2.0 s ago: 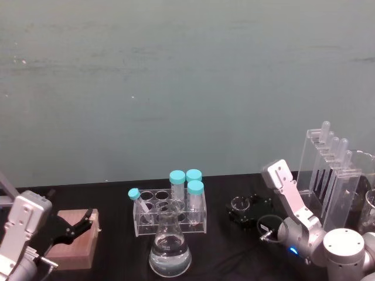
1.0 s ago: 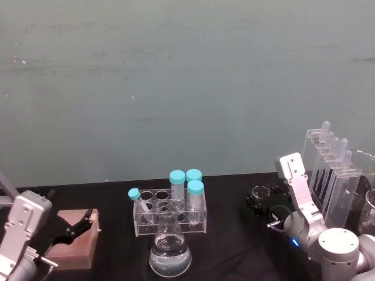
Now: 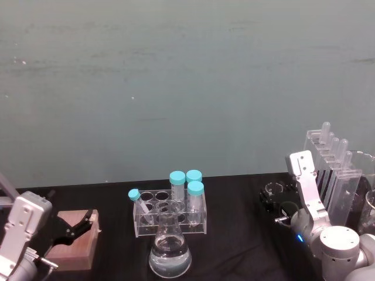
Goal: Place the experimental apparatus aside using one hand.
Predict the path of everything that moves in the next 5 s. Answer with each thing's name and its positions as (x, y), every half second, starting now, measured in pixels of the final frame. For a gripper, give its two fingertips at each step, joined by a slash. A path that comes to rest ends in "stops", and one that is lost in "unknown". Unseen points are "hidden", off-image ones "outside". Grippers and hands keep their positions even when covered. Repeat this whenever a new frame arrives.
right gripper: (261, 193)/(281, 186) (263, 196)/(283, 189) (262, 196)/(284, 189) (258, 195)/(286, 186) (254, 193)/(289, 184) (253, 192)/(289, 183) (253, 192)/(289, 183) (252, 189)/(288, 179) (250, 188)/(282, 174) (246, 195)/(277, 178) (236, 206)/(263, 186)

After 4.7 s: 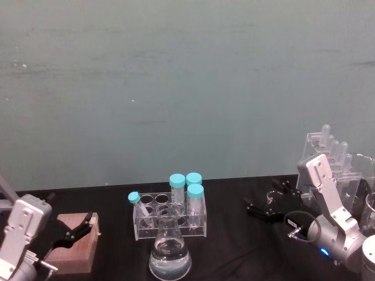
right gripper: (245, 198)/(274, 180) (230, 211)/(256, 191) (215, 226)/(239, 201) (205, 233)/(227, 205) (197, 236)/(217, 205) (193, 237)/(212, 205) (190, 238)/(208, 204) (188, 237)/(204, 204) (184, 237)/(200, 203) (179, 238)/(193, 203) (173, 239)/(186, 205)

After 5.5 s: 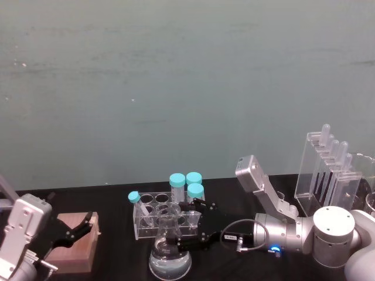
conical flask with clear liquid: (169, 244) (169, 244) (169, 244) (169, 244) (169, 244) (169, 244) (169, 244) (171, 243) (177, 237) (187, 232) (199, 228)
right gripper: (166, 240)/(179, 205) (163, 239)/(175, 205) (159, 239)/(172, 204) (155, 239)/(168, 205) (155, 238)/(168, 204) (156, 236)/(167, 206) (157, 231)/(166, 210) (159, 229)/(167, 210) (165, 223)/(175, 205) (175, 217)/(186, 200) (189, 212)/(200, 195)

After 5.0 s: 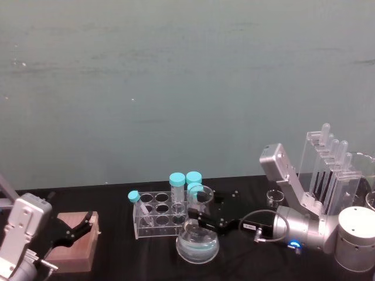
conical flask with clear liquid: (199, 228) (213, 228) (229, 226) (244, 223) (257, 221) (267, 218) (277, 216) (283, 215) stops
right gripper: (189, 212)/(200, 195) (203, 212)/(216, 195) (220, 209)/(233, 193) (235, 206)/(250, 192) (250, 204)/(266, 190) (259, 201)/(276, 189) (268, 197)/(286, 187) (273, 196)/(292, 186) stops

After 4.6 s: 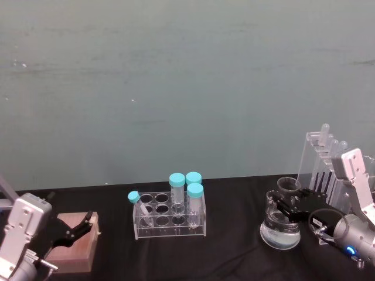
right gripper: (273, 197)/(292, 188) (273, 198)/(292, 188) (272, 200)/(293, 188) (270, 200)/(294, 186) (268, 201)/(296, 184) (268, 201)/(297, 183) (272, 203)/(302, 186) (281, 208)/(311, 190) (279, 217)/(308, 197) (269, 228)/(296, 206) (259, 239)/(284, 215)

